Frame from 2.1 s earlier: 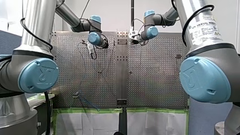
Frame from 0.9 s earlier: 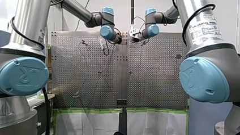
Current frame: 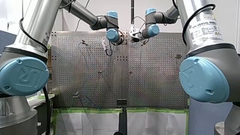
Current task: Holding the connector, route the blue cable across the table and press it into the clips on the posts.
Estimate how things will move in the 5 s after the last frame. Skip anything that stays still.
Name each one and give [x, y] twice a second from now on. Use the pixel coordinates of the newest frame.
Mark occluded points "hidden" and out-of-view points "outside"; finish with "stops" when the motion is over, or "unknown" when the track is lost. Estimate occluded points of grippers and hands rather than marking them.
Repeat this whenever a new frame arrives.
robot's left gripper: [120, 40] [123, 45] [123, 47] [121, 50] [122, 53] [123, 69] [125, 73] [126, 73] [126, 73] [126, 75] [125, 70]
robot's right gripper: [133, 40] [133, 40] [133, 40] [133, 43] [134, 50] [138, 57] [139, 70] [141, 75] [143, 73] [147, 72] [149, 70]

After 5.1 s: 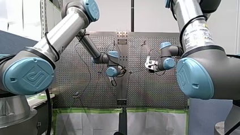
robot's left gripper: [125, 69] [124, 68] [125, 70] [130, 69] [135, 71] [137, 69] [139, 70] [139, 71] [139, 73] [140, 72] [139, 69]
robot's right gripper: [149, 70] [149, 69] [149, 69] [149, 70] [149, 70] [151, 70] [152, 70] [152, 70] [152, 69] [152, 67] [152, 63]

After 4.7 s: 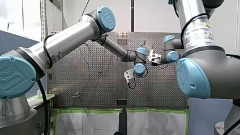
blue cable with connector: [105, 65] [105, 64] [106, 63] [108, 62] [109, 61] [109, 60] stops
robot's left gripper: [140, 73] [139, 63] [137, 55] [136, 47] [137, 43] [137, 42] [139, 43] [140, 43] [138, 44] [139, 47] [139, 47]
robot's right gripper: [152, 64] [151, 61] [151, 52] [153, 46] [154, 44] [156, 43] [158, 45] [161, 44] stops

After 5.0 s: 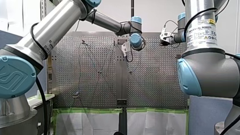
robot's left gripper: [139, 47] [137, 40] [125, 35] [117, 29] [117, 32] [117, 36] [117, 41] [115, 47] [112, 52] [108, 60] [104, 68]

